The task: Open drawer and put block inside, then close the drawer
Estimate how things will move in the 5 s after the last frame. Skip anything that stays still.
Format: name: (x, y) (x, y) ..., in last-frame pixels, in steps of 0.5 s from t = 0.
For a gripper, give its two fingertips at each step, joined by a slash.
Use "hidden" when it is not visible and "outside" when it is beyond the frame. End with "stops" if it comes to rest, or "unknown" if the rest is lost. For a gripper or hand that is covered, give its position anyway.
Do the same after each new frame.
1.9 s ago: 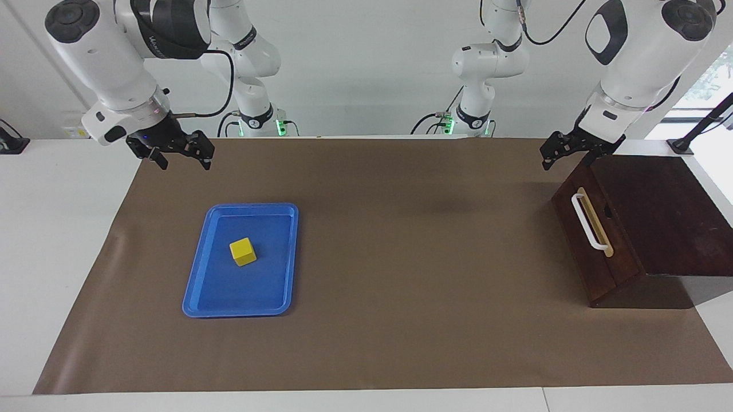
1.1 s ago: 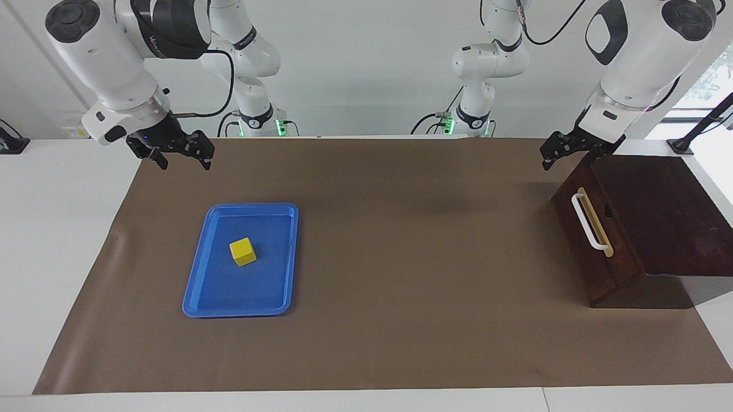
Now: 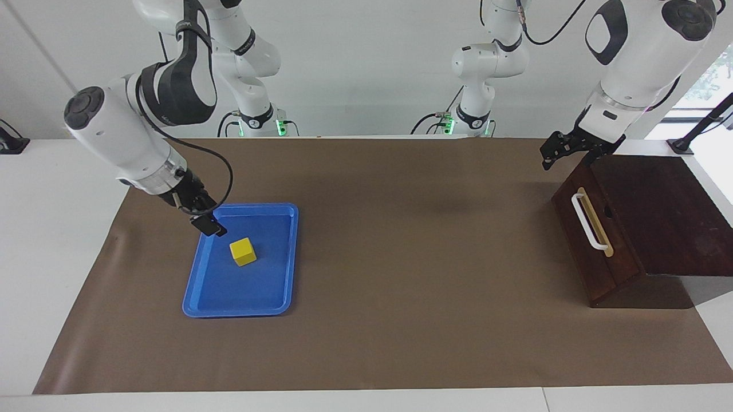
yellow block: (243, 252) (243, 252) (243, 252) (243, 252) (243, 252) (243, 252) (243, 252) (242, 253) (255, 255) (345, 248) (391, 227)
wooden drawer with white handle: (637, 225) (637, 225) (637, 225) (637, 225) (637, 225) (637, 225) (630, 226) (608, 227) (595, 227) (586, 227) (586, 227)
robot's left gripper: (548, 166)/(584, 163) (548, 165)/(584, 162) (561, 178)/(600, 172) (563, 214)/(603, 208) (555, 231)/(593, 226) (556, 238)/(594, 232) (552, 244)/(589, 237) (526, 245)/(562, 239) (512, 245)/(547, 239) (504, 245)/(539, 238) (507, 231)/(540, 217)
robot's right gripper: (217, 210)/(225, 236) (232, 221)/(236, 247) (228, 231)/(233, 255) (229, 236)/(237, 259) (233, 241)/(240, 264) (236, 244)/(242, 266) (239, 248)/(243, 264) (238, 251)/(242, 265) (273, 253)/(274, 271) (340, 244)/(342, 263) (389, 221)/(393, 238)

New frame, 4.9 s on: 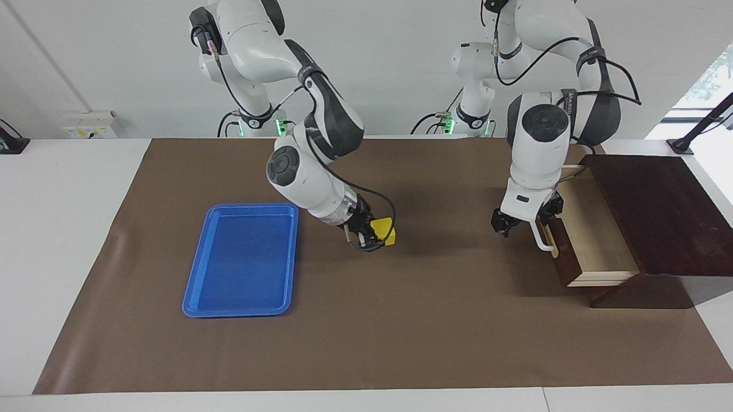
yellow block: (383, 231) (412, 214) (415, 213) (415, 213) (415, 213) (415, 213) (415, 213) (416, 215) (450, 209) (529, 197) (587, 197)
robot's left gripper: (507, 235)/(542, 224) (500, 242)/(513, 214) (471, 240)/(464, 209) (435, 228)/(429, 199) (428, 228)/(422, 200) (422, 224)/(418, 207) (422, 224)/(418, 207) (423, 223)/(419, 206) (478, 211)/(472, 193) (570, 192)/(564, 174) (600, 208)/(592, 191)
robot's right gripper: (375, 228)/(379, 246) (407, 209)/(411, 227) (409, 209)/(412, 226) (410, 208)/(413, 226) (410, 208)/(413, 226) (410, 208)/(413, 226) (410, 208)/(413, 226) (396, 206)/(398, 234) (335, 201)/(340, 231) (273, 186)/(290, 210) (210, 164)/(243, 177)

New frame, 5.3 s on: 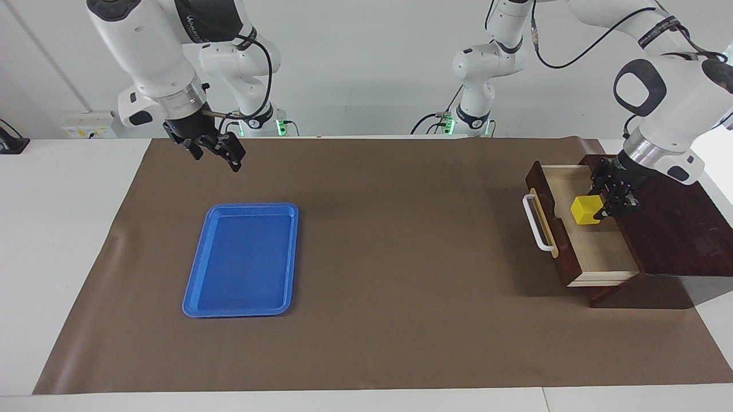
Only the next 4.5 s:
yellow block: (588, 209) (578, 218) (576, 221) (576, 221) (587, 220) (599, 220) hidden hidden hidden hidden
wooden drawer with white handle: (586, 227) (586, 227) (586, 227) (586, 227) (597, 226) (617, 225) (632, 225) stops
robot's left gripper: (596, 223)/(588, 206) (585, 227)/(577, 211) (589, 220)/(578, 191) (542, 224)/(536, 195) (557, 230)/(548, 202) (602, 227)/(588, 199) (608, 224)/(596, 196) (575, 195)/(588, 170) (557, 164)/(586, 153) (552, 167)/(587, 163)
robot's right gripper: (197, 155)/(234, 164) (180, 161)/(221, 162) (174, 163)/(216, 161) (178, 163)/(220, 160) (176, 163)/(218, 161) (176, 163)/(218, 161) (169, 162)/(211, 161) stops

